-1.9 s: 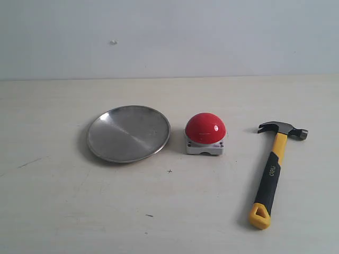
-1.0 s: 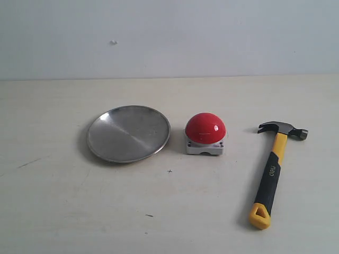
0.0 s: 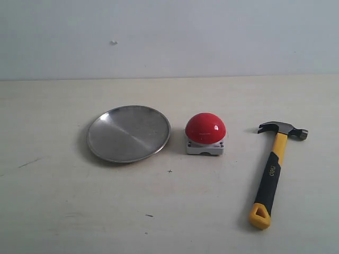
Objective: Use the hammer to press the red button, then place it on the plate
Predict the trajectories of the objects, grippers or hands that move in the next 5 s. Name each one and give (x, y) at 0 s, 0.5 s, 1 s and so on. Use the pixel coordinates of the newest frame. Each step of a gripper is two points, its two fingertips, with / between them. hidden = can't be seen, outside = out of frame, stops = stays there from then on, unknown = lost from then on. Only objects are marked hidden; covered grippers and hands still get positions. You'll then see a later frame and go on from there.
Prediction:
black and yellow claw hammer: (273, 171) (273, 171) (273, 171) (273, 171) (273, 171) (273, 171) (273, 171) (273, 171) (273, 171) (277, 171) (285, 174)
robot's right gripper: outside outside outside (257, 124)/(283, 134) (274, 136)/(306, 144) (263, 141)/(292, 151) (261, 140)/(289, 150) (265, 142)/(293, 152) (264, 142)/(293, 151) (267, 141)/(281, 144) (270, 142)/(285, 144)

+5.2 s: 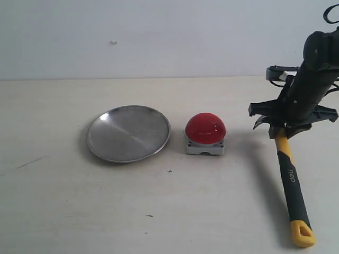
black and yellow claw hammer: (290, 176) (275, 163) (242, 137) (211, 116) (187, 115) (163, 114) (163, 114) (168, 111) (172, 109) (174, 109) (176, 108)
robot's left gripper: outside outside outside outside outside outside outside (66, 104)/(66, 104) (86, 78)/(93, 83) (127, 101)/(142, 114) (135, 115)/(150, 129)
robot's right gripper: (270, 136)/(285, 138) (252, 120)/(266, 121) (244, 99)/(255, 104) (208, 59)/(214, 69) (199, 66)/(203, 75) (179, 63)/(183, 73) (179, 64)/(184, 72) (186, 67)/(193, 75) (190, 66)/(197, 75) (192, 67)/(199, 75) (193, 67)/(200, 76)

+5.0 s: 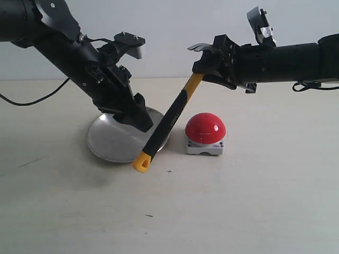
black and yellow claw hammer: (176, 108) (175, 101) (174, 96) (174, 96) (174, 95) (173, 91) (173, 85) (177, 88) (177, 90) (177, 89) (177, 85)
robot's left gripper: (135, 115)/(150, 129) (141, 113)/(156, 128) (151, 122)/(165, 136) (159, 120)/(173, 134) (157, 120)/(172, 133) (162, 122)/(168, 129) (161, 113)/(167, 120) (161, 113)/(167, 120) (160, 114)/(166, 121) (160, 109)/(166, 116) (160, 107)/(166, 114)
robot's right gripper: (193, 67)/(200, 76) (190, 57)/(197, 66) (191, 56)/(198, 65) (191, 56)/(198, 65) (191, 56)/(198, 65) (192, 55)/(199, 64) (191, 53)/(199, 65) (192, 68)/(202, 79) (192, 74)/(204, 86) (188, 83)/(204, 97) (204, 92)/(219, 101)

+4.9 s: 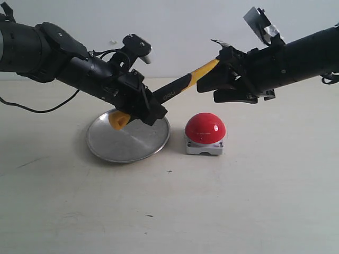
black and yellow claw hammer: (177, 86) (175, 80) (166, 63) (157, 86) (183, 107) (184, 132) (178, 127) (184, 138) (179, 85) (177, 163) (183, 87)
robot's left gripper: (160, 107)/(166, 114) (158, 103)/(165, 108) (158, 92)/(167, 93) (145, 114)/(158, 118) (182, 128)/(199, 131) (174, 155)/(189, 160) (173, 148)/(187, 151) (175, 159)/(189, 163) (170, 114)/(186, 117) (167, 193)/(180, 198) (170, 110)/(186, 112)
robot's right gripper: (197, 89)/(213, 99) (296, 94)/(297, 94) outside outside outside stops

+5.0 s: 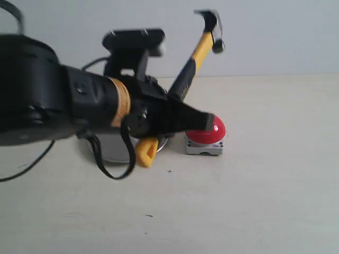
black and yellow claw hammer: (183, 87) (121, 72) (105, 96) (108, 86) (109, 94) (106, 96) (106, 97) (111, 100) (117, 111) (122, 115) (124, 121)
robot's left gripper: (170, 110)/(186, 112) (121, 101)/(135, 99) (81, 143)/(95, 144) (113, 113)/(123, 110) (115, 119)/(124, 115) (109, 119)/(117, 115) (109, 123)/(117, 119) (116, 115)/(123, 111) (121, 131)/(128, 126) (128, 135)/(136, 129) (130, 142)/(137, 136)

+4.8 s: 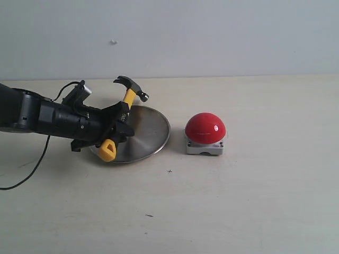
black and yellow claw hammer: (122, 117) (128, 126) (128, 126) (131, 128) (134, 130) stops
robot's left gripper: (127, 137)/(135, 132) (133, 149)/(141, 143) (135, 149)/(142, 143) (136, 152)/(149, 140) (123, 134)/(134, 120) (107, 91)/(108, 91) (22, 89)/(23, 90) outside outside outside outside

